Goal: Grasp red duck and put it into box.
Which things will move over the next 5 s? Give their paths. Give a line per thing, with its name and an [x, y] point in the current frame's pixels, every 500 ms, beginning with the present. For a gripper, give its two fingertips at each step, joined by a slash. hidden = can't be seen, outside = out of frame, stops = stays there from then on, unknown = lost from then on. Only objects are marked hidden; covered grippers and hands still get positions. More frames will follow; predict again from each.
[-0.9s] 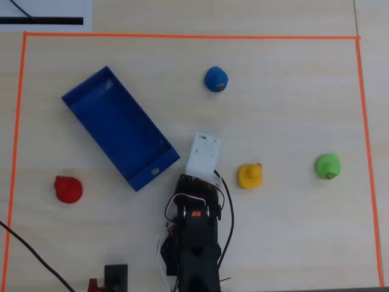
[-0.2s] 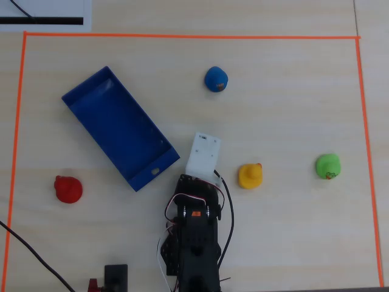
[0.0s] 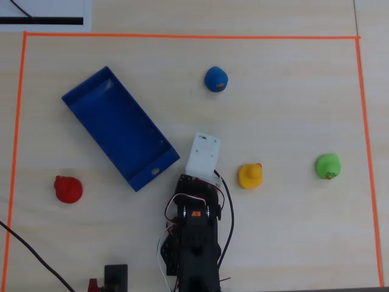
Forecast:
gripper: [195, 180]/[193, 179] [195, 180]/[193, 179] [195, 180]/[193, 179] [194, 180]/[193, 179] [189, 180]/[189, 180] [191, 157]/[172, 152] [109, 181]/[75, 182] [67, 198]/[31, 206] [64, 194]/[30, 207] [75, 177]/[43, 189] [78, 180]/[47, 191]

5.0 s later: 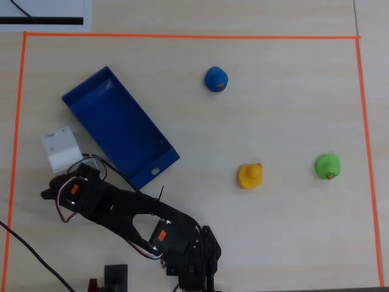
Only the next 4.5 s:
red duck: hidden hidden [69, 188] [68, 158] [105, 130] [124, 125] [128, 128] stops
gripper: [78, 180]/[47, 191] [75, 183]/[43, 193] [76, 181]/[61, 185] [79, 166]/[74, 167] [109, 117]/[104, 116] [137, 122]/[118, 120] [173, 95]/[172, 95] [195, 115]/[195, 115] [198, 151]/[198, 151] [194, 181]/[194, 181]

